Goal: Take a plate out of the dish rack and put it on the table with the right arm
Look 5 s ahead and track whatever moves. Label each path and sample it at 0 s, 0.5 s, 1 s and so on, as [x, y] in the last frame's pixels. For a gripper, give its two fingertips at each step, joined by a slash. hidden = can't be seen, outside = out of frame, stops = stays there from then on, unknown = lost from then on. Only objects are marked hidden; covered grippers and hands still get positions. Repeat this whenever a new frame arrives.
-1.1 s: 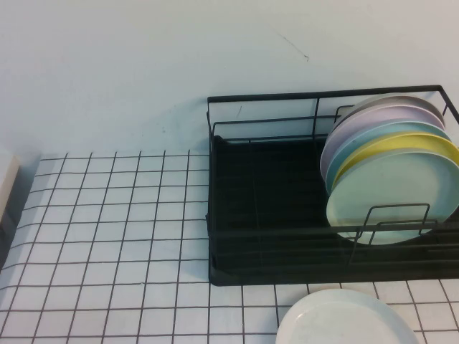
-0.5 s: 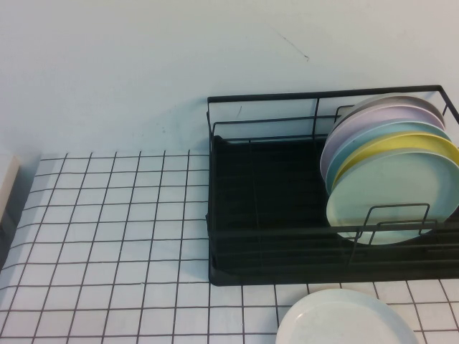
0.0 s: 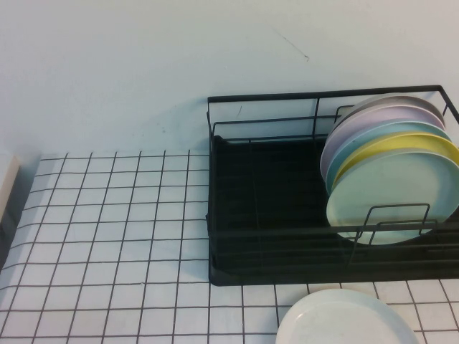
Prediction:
pale green plate: [394, 196] [394, 196] [394, 196] [394, 196] [394, 196] [394, 196] [394, 196] [394, 196] [394, 196] [396, 191] [413, 187]
right gripper: outside outside outside outside outside outside outside outside [417, 131]/[416, 162] [410, 137]/[408, 159] [412, 136]/[411, 149]

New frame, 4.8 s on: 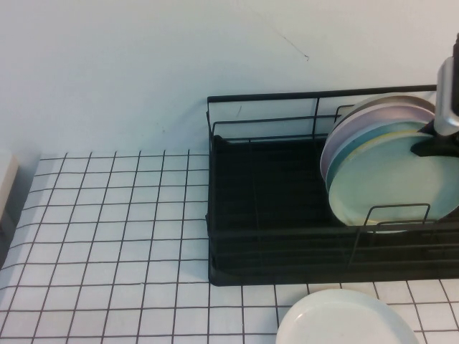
pale green plate: [398, 183] [436, 193] [375, 292] [360, 320] [356, 331] [354, 340] stops
right gripper: [412, 136]/[411, 149] outside [411, 320]/[410, 311] outside outside outside outside outside outside outside outside

